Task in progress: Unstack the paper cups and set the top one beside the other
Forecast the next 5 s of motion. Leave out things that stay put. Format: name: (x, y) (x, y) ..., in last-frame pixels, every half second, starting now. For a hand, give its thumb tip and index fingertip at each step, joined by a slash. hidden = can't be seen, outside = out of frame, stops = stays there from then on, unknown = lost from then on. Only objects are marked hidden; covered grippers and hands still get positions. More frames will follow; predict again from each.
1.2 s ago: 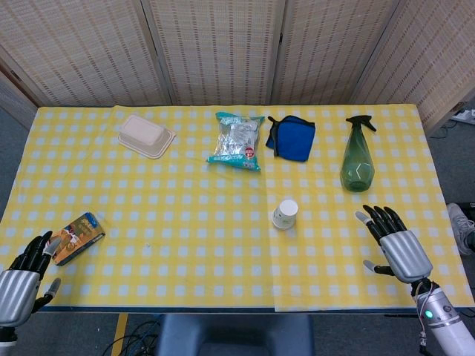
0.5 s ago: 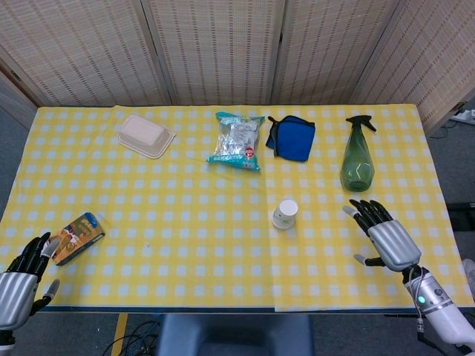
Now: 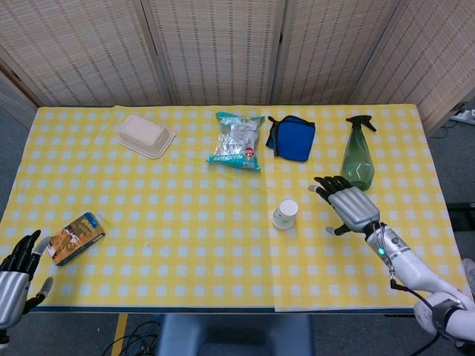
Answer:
white paper cup: (285, 214) (285, 214) (285, 214) (285, 213) (285, 210) (284, 206) (277, 205) (259, 209) (245, 214) stops
left robot hand: (50, 279)/(50, 237) (46, 277)/(44, 236) (45, 277)/(42, 236) (44, 276)/(41, 235) (45, 276)/(43, 235) (48, 277)/(47, 236) (50, 278)/(49, 237) (47, 278)/(46, 237) (42, 278)/(39, 237) (38, 278)/(33, 237) (36, 279)/(30, 237)
right robot hand: (327, 229)/(309, 188) (302, 220)/(282, 182) (297, 222)/(278, 188) (295, 220)/(278, 194) (295, 218)/(280, 196) (295, 216)/(281, 193) (290, 215)/(273, 190) (271, 218)/(254, 195) (255, 222)/(240, 201) (251, 222)/(237, 202) (253, 224)/(235, 194)

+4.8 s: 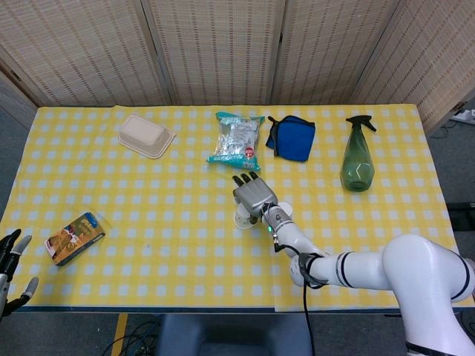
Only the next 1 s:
left robot hand: (36, 278)/(30, 237) (36, 280)/(30, 238) (44, 278)/(40, 236)
right robot hand: (251, 222)/(237, 202) (255, 225)/(230, 182) (291, 222)/(268, 171)

